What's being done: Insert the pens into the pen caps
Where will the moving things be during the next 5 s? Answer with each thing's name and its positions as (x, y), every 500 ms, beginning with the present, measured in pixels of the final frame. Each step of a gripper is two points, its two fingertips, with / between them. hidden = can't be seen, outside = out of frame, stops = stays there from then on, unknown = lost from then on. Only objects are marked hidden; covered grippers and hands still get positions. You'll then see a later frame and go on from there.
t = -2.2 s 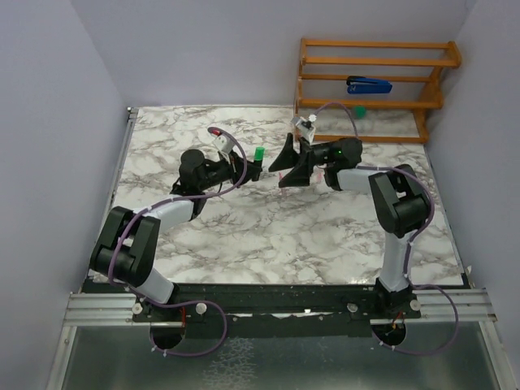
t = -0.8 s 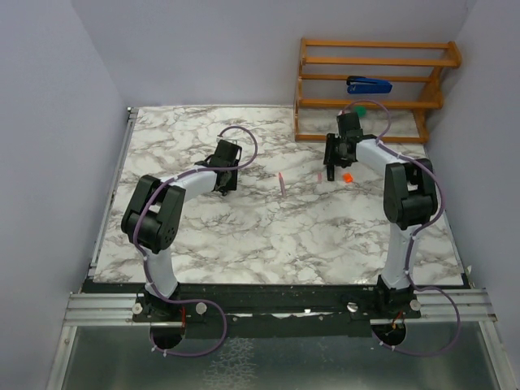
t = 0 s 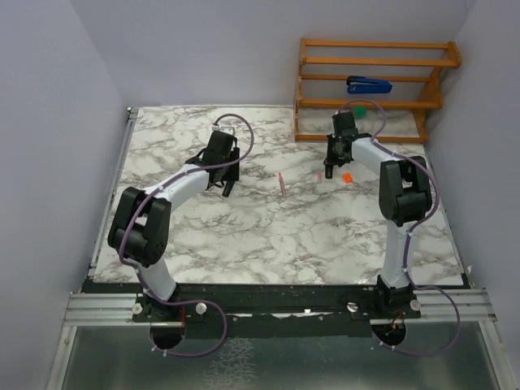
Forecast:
black highlighter with orange tip: (329, 167) (331, 156) (314, 154) (308, 153) (306, 153) (305, 154) (302, 154) (290, 162) (278, 167) (269, 170) (269, 170)
robot's left gripper: (222, 173)/(236, 174) (244, 168)/(258, 170) (277, 165)/(288, 166) (298, 158)/(304, 159) (303, 159)/(309, 159) (305, 159)/(310, 159) (308, 157)/(309, 157) (290, 170)/(292, 170) (273, 177)/(275, 178) (268, 177)/(270, 178) (267, 178)/(269, 178)
robot's right gripper: (330, 163)/(331, 163) (330, 151)/(333, 151) (308, 145)/(313, 145) (304, 146)/(309, 146) (302, 147)/(306, 147) (299, 148)/(303, 148) (295, 145)/(307, 145) (329, 133)/(357, 137) (338, 162)/(359, 178) (337, 151)/(347, 172) (332, 159)/(339, 181)

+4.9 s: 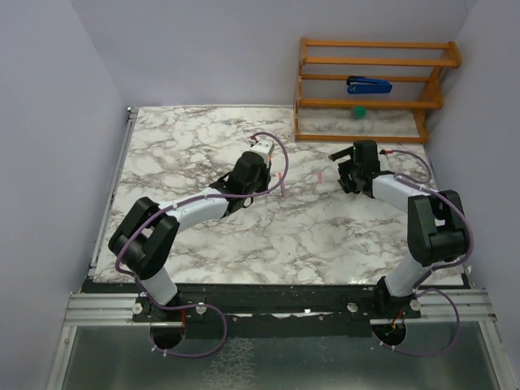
orange highlighter cap: hidden hidden (349, 174) (348, 173) (348, 172) (348, 171) (348, 171) (348, 171) (348, 170) (352, 164) (343, 152)
robot's left gripper: (267, 178)/(270, 178) (266, 179)/(268, 180) (266, 177)/(268, 178) (267, 176)/(269, 176) (266, 177)/(268, 177) (264, 176)/(266, 177) (262, 177)/(264, 177) (258, 175)/(261, 176) (258, 175)/(260, 176) (260, 174)/(262, 175) (269, 191)/(271, 192)
robot's right gripper: (333, 157)/(340, 179) (337, 159)/(343, 182) (347, 156)/(351, 178) (348, 157)/(351, 176) (349, 169)/(352, 184) (350, 165)/(353, 178) (351, 164)/(353, 174) (350, 169)/(353, 178) (352, 172)/(352, 173) (357, 175)/(358, 177) (347, 145)/(350, 148)

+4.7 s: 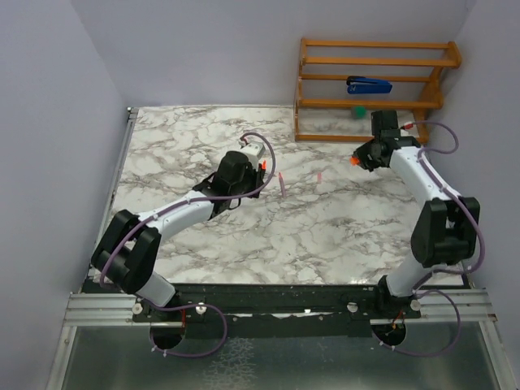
black highlighter with orange tip: (261, 175) (274, 183) (289, 180) (290, 177) (292, 176) stops
orange highlighter cap: (354, 160) (334, 145) (303, 149) (294, 153) (295, 153) (298, 151) (299, 150) (297, 151) (297, 151) (297, 152) (295, 156)
robot's left gripper: (262, 184)/(264, 185) (278, 188)/(280, 189) (293, 189)/(294, 190) (295, 185)/(296, 186) (295, 182)/(297, 183) (295, 180)/(297, 182) (295, 181)/(297, 182) (295, 181)/(296, 182) (294, 181)/(296, 182) (295, 182)/(297, 183) (294, 176)/(295, 178)
robot's right gripper: (357, 159)/(359, 162) (336, 141)/(339, 142) (302, 144)/(305, 144) (292, 150)/(295, 150) (294, 151)/(297, 151) (300, 147)/(303, 147) (299, 149)/(302, 149) (298, 150)/(301, 149) (298, 149)/(302, 149) (299, 150)/(302, 150) (294, 154)/(297, 153)

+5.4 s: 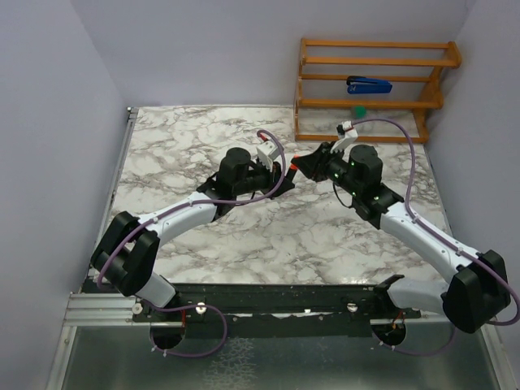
black highlighter with orange tip: (289, 175) (288, 172) (287, 169) (284, 167) (282, 165) (280, 163) (279, 163) (275, 154) (265, 132) (256, 111) hidden
orange highlighter cap: (295, 160) (293, 158) (292, 154) (289, 152) (287, 149) (286, 148) (284, 147) (279, 139) (267, 118) (255, 98) hidden
robot's left gripper: (292, 182)/(294, 183) (292, 179)/(293, 180) (292, 175)/(293, 176) (288, 172)/(289, 174) (286, 169)/(287, 170) (285, 169)/(286, 170) (283, 167)/(284, 168) (283, 165)/(284, 166) (280, 164)/(281, 165) (265, 119)/(266, 120) (246, 144)/(248, 145)
robot's right gripper: (295, 160)/(297, 160) (293, 159)/(295, 159) (290, 156)/(293, 156) (286, 155)/(289, 154) (284, 151)/(287, 151) (282, 152)/(285, 151) (281, 151)/(284, 150) (280, 150)/(284, 149) (279, 151)/(282, 151) (271, 208)/(274, 206) (286, 169)/(309, 165)

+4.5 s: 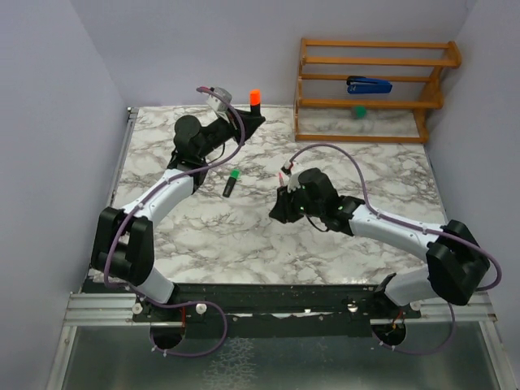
black highlighter with orange tip: (255, 110) hidden hidden hidden (246, 184) (246, 184) (246, 184) hidden hidden hidden hidden
orange highlighter cap: (254, 97) hidden hidden hidden (252, 174) (252, 173) (251, 173) hidden hidden hidden hidden
thin pink pen: (282, 184) (282, 184) (282, 184) (282, 183) (282, 178) (280, 171) (278, 164) (279, 167) (277, 167) (275, 170) hidden
robot's left gripper: (263, 117)/(265, 118) (245, 146)/(247, 147) (237, 180)/(239, 181) (238, 189)/(242, 190) (237, 187)/(246, 190) (252, 184)/(263, 186) (271, 191)/(278, 194) (280, 182)/(285, 185) (284, 173)/(287, 175) (282, 176)/(282, 176) (261, 178)/(262, 178)
robot's right gripper: (271, 211)/(276, 209) (287, 167)/(310, 163) (278, 167)/(294, 164) (275, 179)/(288, 176) (281, 181)/(287, 180) (283, 181)/(283, 181) (276, 159)/(276, 159) (277, 161)/(277, 161) (275, 161)/(275, 161) (273, 160)/(290, 159) (328, 154)/(335, 156)

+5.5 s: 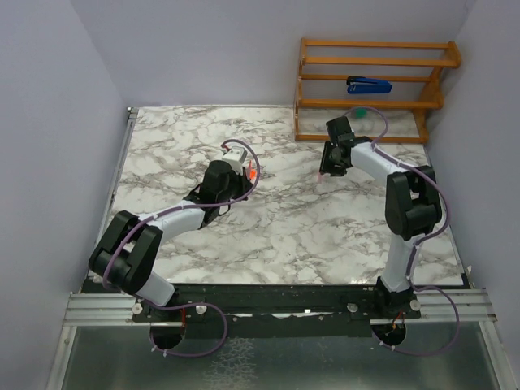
thin pink pen: (249, 174) (248, 177) (247, 179) (247, 179) (251, 181) (269, 191) (283, 185) (268, 172) (256, 171) (251, 170) (248, 168)
robot's left gripper: (252, 184)/(252, 184) (250, 187)/(250, 187) (249, 190)/(249, 190) (249, 190)/(249, 190) (250, 191)/(250, 191) (273, 203)/(273, 203) (292, 194)/(292, 194) (277, 186)/(277, 186) (259, 181)/(259, 181) stops
robot's right gripper: (323, 173)/(331, 175) (318, 172)/(326, 173) (315, 174)/(321, 175) (315, 176)/(318, 176) (315, 174)/(317, 174) (307, 158)/(310, 158) (298, 147)/(300, 147) (300, 142)/(302, 141) (298, 201)/(299, 199) (302, 223)/(299, 204) (297, 159)/(317, 134)

